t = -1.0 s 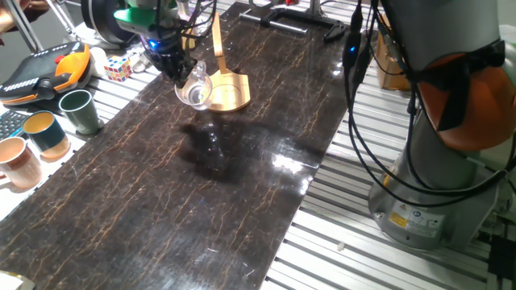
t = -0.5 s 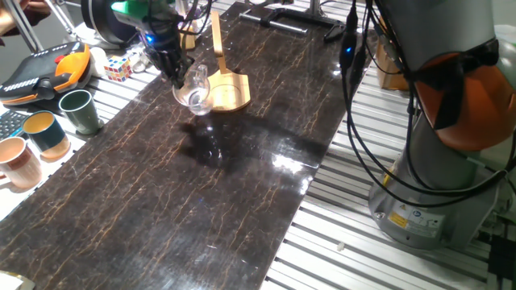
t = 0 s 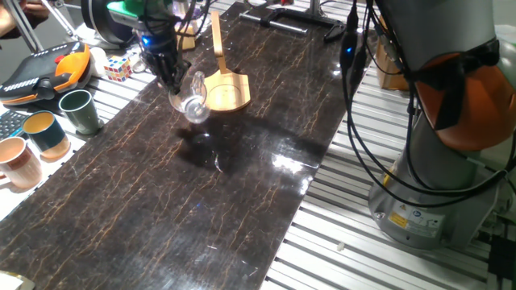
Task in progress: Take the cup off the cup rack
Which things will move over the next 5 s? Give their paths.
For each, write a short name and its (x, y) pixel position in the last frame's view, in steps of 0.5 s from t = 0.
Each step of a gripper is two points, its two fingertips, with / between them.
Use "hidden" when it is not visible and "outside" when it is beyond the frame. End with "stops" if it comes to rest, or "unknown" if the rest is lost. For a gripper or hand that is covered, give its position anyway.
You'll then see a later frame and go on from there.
clear glass cup: (189, 97) (187, 106) (184, 114) (181, 120) stops
gripper: (173, 93)/(174, 93) (168, 105)/(170, 106) (165, 108)/(166, 108) (164, 109)/(165, 110) (162, 107)/(163, 108) (162, 109)/(163, 109) (163, 112)/(164, 112) (162, 111)/(165, 114) (161, 107)/(165, 110) (160, 97)/(166, 101) (162, 88)/(168, 91)

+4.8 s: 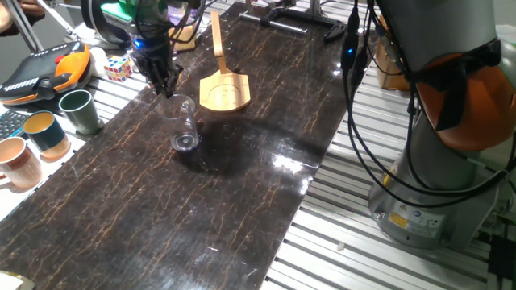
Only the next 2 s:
gripper: (161, 93)/(167, 96) (166, 79)/(172, 81) (179, 69)/(179, 69) (187, 68)/(187, 68) (190, 68)/(190, 68)

